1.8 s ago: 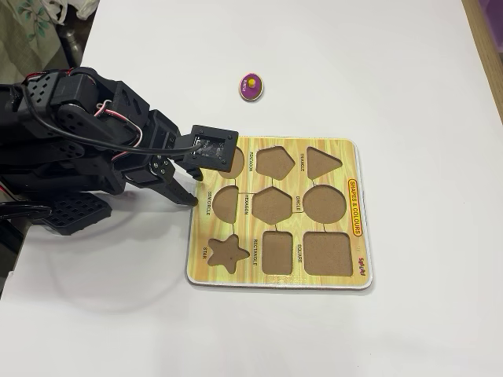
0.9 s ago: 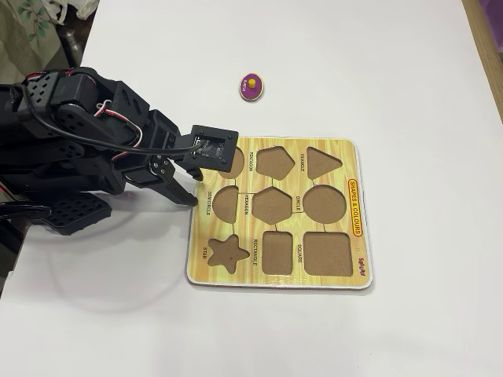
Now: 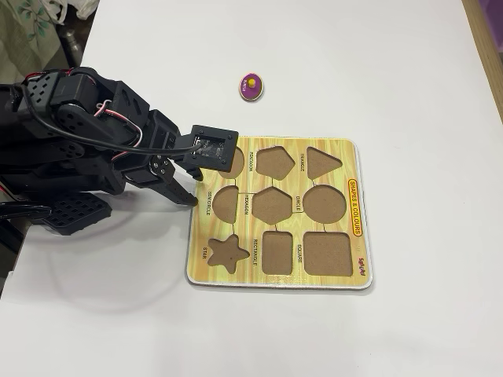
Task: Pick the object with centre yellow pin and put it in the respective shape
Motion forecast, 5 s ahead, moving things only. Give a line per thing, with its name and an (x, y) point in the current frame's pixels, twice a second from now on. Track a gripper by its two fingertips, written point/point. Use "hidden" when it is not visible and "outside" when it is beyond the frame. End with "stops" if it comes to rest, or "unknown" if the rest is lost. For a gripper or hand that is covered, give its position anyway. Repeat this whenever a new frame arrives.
gripper: (200, 184)/(195, 203) (200, 184)/(195, 203) (200, 184)/(195, 203) (200, 184)/(195, 203) (200, 184)/(195, 203) (200, 184)/(195, 203) (199, 184)/(194, 203) (195, 168)/(189, 188) (231, 117)/(232, 137) (235, 75)/(242, 90) (238, 55)/(241, 71)

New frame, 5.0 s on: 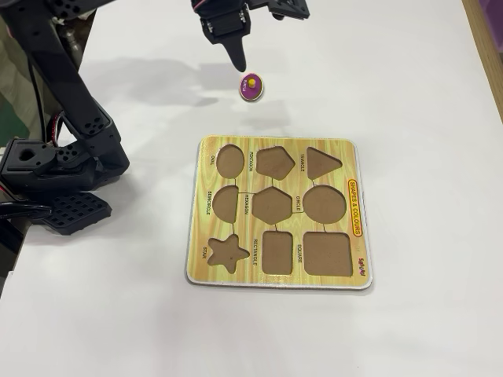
purple oval puzzle piece with yellow pin: (251, 86) (251, 86) (251, 86) (251, 87) (249, 88) (243, 86) stops
gripper: (238, 55)/(241, 71) (250, 61)/(250, 77) (270, 59)/(271, 74) (265, 74)/(265, 89) (255, 89)/(254, 104) (248, 83)/(248, 98) (242, 81)/(242, 96) (235, 76)/(236, 90) (234, 80)/(235, 94) (234, 80)/(235, 94) (233, 86)/(234, 100)

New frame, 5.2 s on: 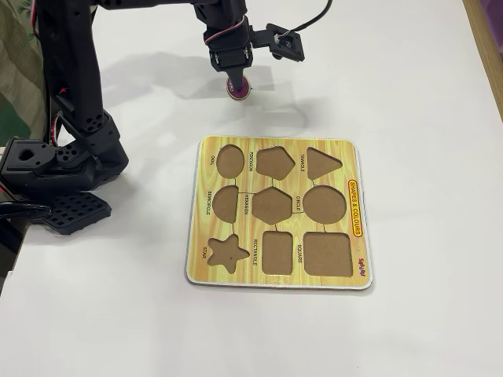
purple oval puzzle piece with yellow pin: (239, 86) (239, 86) (235, 97) (227, 111) (219, 126) (215, 137) (214, 150) (227, 153) (236, 152) (235, 153) (237, 160)
gripper: (235, 87)/(235, 92) (235, 87)/(235, 91) (235, 95)/(235, 99) (239, 108)/(238, 112) (225, 124)/(224, 128) (217, 131)/(215, 135) (214, 146)/(212, 150) (229, 148)/(229, 152) (236, 148)/(236, 151) (236, 148)/(235, 152) (238, 155)/(237, 159)

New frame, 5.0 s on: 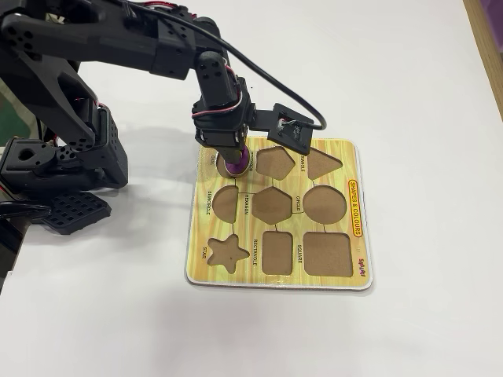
gripper: (238, 155)/(237, 159) (232, 158)/(231, 162) (229, 160)/(228, 169) (246, 151)/(244, 179) (262, 136)/(260, 166) (249, 153)/(241, 185) (237, 161)/(229, 193) (234, 172)/(227, 204) (210, 181)/(201, 211) stops

